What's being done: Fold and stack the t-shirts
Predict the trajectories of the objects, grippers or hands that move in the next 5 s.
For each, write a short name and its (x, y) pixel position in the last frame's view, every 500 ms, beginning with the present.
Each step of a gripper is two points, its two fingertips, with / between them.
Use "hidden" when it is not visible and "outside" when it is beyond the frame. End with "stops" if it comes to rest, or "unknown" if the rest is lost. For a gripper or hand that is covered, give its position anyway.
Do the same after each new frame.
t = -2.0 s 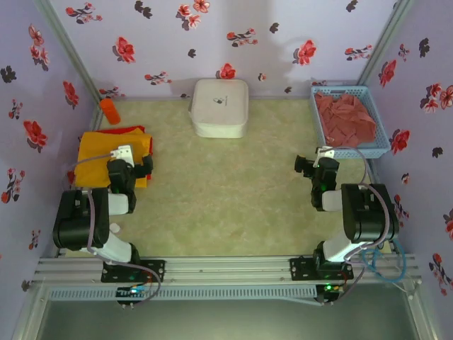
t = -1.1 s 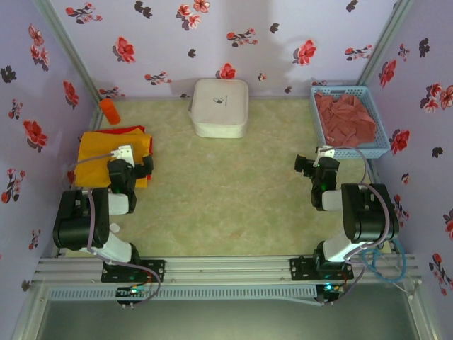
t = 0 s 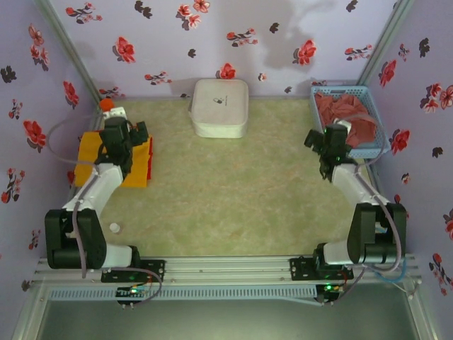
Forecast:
salmon pink t-shirt: (345, 120) (345, 120) (345, 120) (344, 121) (343, 122) (342, 123) (334, 125) (311, 135) (290, 157) (289, 161) (288, 163)
robot's left gripper: (113, 130)/(138, 125) (137, 142)/(163, 138) (146, 155)/(171, 153) (149, 159)/(174, 157) (152, 160)/(177, 158) (156, 159)/(180, 154) (160, 160)/(183, 154) (160, 160)/(183, 154) (145, 154)/(170, 149) (156, 164)/(177, 158) (195, 180)/(210, 179)
robot's right gripper: (315, 136)/(339, 146) (335, 119)/(355, 135) (326, 128)/(341, 142) (325, 133)/(335, 145) (328, 142)/(328, 142) (341, 115)/(341, 115) (339, 100)/(339, 101) (303, 89)/(304, 89) (210, 180)/(215, 176) (193, 182)/(217, 168) (238, 156)/(264, 154)

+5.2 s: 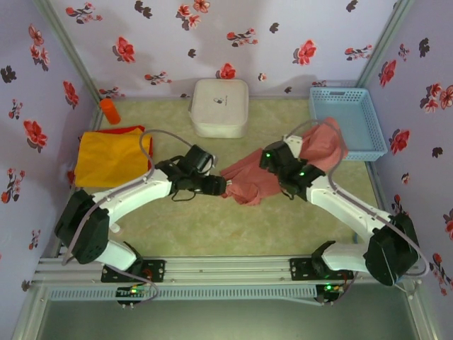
salmon pink t-shirt: (287, 164) (287, 164) (287, 164) (281, 162) (263, 160) (240, 161) (230, 161) (226, 160) stops
light blue plastic basket: (346, 123) (346, 123) (346, 123) (346, 123) (341, 126) (327, 132) (322, 134) (315, 128) (311, 124) (312, 124) (321, 126)
robot's left gripper: (208, 186)/(223, 188) (227, 198)/(243, 205) (244, 199)/(257, 209) (235, 191)/(235, 191) (195, 162)/(195, 162) (161, 159)/(161, 159) (158, 158)/(158, 158) (151, 156)/(151, 156) (153, 154)/(153, 154) (155, 155)/(155, 155) (148, 154)/(148, 154)
robot's right gripper: (269, 155)/(294, 161) (305, 165)/(323, 181) (306, 164)/(318, 179) (312, 164)/(312, 164) (291, 153)/(291, 153) (275, 161)/(284, 164) (298, 167)/(312, 177) (316, 157)/(327, 171) (322, 149)/(330, 164) (317, 150)/(320, 158) (331, 154)/(331, 155)

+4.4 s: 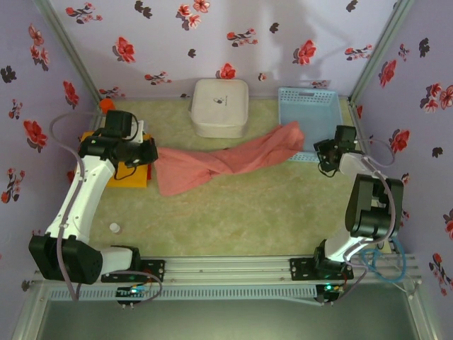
salmon pink t-shirt: (226, 159) (225, 161) (223, 163) (224, 171) stops
light blue plastic basket: (311, 124) (320, 126) (328, 127) (338, 127) stops
robot's left gripper: (155, 155)/(155, 155) (150, 154)/(150, 154) (140, 155)/(140, 155) (146, 165)/(146, 165) (144, 169)/(147, 167) (138, 176)/(153, 168) (147, 200)/(160, 195) (152, 208)/(167, 204) (148, 202)/(162, 198) (145, 200)/(160, 195) (146, 199)/(160, 195)
robot's right gripper: (318, 149)/(322, 160) (325, 152)/(325, 153) (347, 158)/(347, 159) (349, 140)/(354, 162) (310, 148)/(324, 165) (284, 189)/(299, 198) (295, 198)/(296, 199) (308, 178)/(311, 181) (287, 192)/(299, 199) (292, 194)/(298, 198) (292, 189)/(293, 189)

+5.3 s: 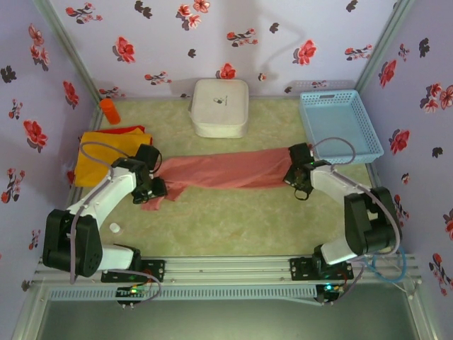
salmon pink t-shirt: (225, 171) (231, 174) (234, 175) (234, 174) (234, 173) (235, 174) (237, 174) stops
robot's left gripper: (147, 198)/(161, 194) (153, 197)/(167, 193) (167, 214)/(180, 210) (175, 193)/(175, 193) (156, 169)/(156, 169) (158, 182)/(158, 182) (161, 181)/(161, 181) (161, 182)/(161, 182) (161, 185)/(161, 185) (160, 187)/(160, 187) (154, 191)/(154, 191)
robot's right gripper: (297, 182)/(297, 182) (316, 176)/(316, 176) (313, 179)/(313, 179) (314, 178)/(314, 178) (319, 164)/(319, 164) (320, 168)/(320, 168) (299, 151)/(312, 160) (307, 171)/(321, 180) (306, 189)/(313, 194) (307, 187)/(311, 190) (314, 185)/(314, 185)

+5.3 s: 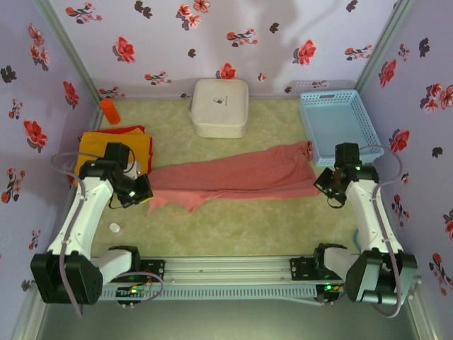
salmon pink t-shirt: (236, 178) (237, 193) (237, 197) (238, 202) (239, 202) (240, 202) (240, 201) (232, 200) (223, 204) (219, 208) (219, 208)
robot's left gripper: (150, 197)/(150, 197) (145, 224)/(146, 224) (137, 228)/(148, 222) (148, 194)/(159, 189) (165, 187)/(177, 185) (182, 191)/(192, 191) (187, 190)/(187, 190) (177, 175)/(177, 175) (171, 185)/(171, 185) (168, 182)/(173, 182) (189, 162)/(201, 164)
robot's right gripper: (324, 189)/(324, 189) (333, 198)/(333, 198) (329, 192)/(344, 205) (307, 166)/(325, 177) (273, 149)/(291, 156) (274, 151)/(293, 157) (277, 152)/(287, 155) (285, 150)/(285, 150) (288, 197)/(288, 197) (291, 177)/(308, 183) (278, 174)/(296, 179)

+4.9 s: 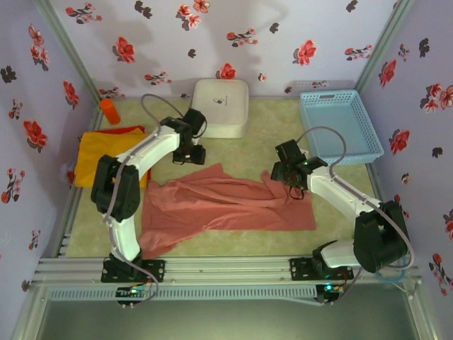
salmon pink t-shirt: (219, 208) (219, 208) (219, 205) (218, 202) (217, 199) (217, 189) (216, 177) (219, 173) (219, 174) (221, 176) (226, 177)
robot's left gripper: (186, 160)/(199, 162) (191, 172)/(200, 173) (196, 174)/(196, 174) (189, 171)/(189, 171) (182, 157)/(182, 157) (169, 135)/(169, 135) (157, 106)/(157, 106) (161, 94)/(161, 94) (143, 95)/(164, 104) (147, 132)/(171, 138) (143, 158)/(162, 159)
robot's right gripper: (279, 174)/(297, 179) (276, 174)/(293, 180) (266, 167)/(280, 169) (260, 176)/(269, 176) (275, 160)/(275, 160) (305, 144)/(305, 144) (300, 130)/(300, 130) (296, 115)/(296, 115) (287, 119)/(306, 127) (272, 171)/(291, 178) (297, 179)/(312, 188)

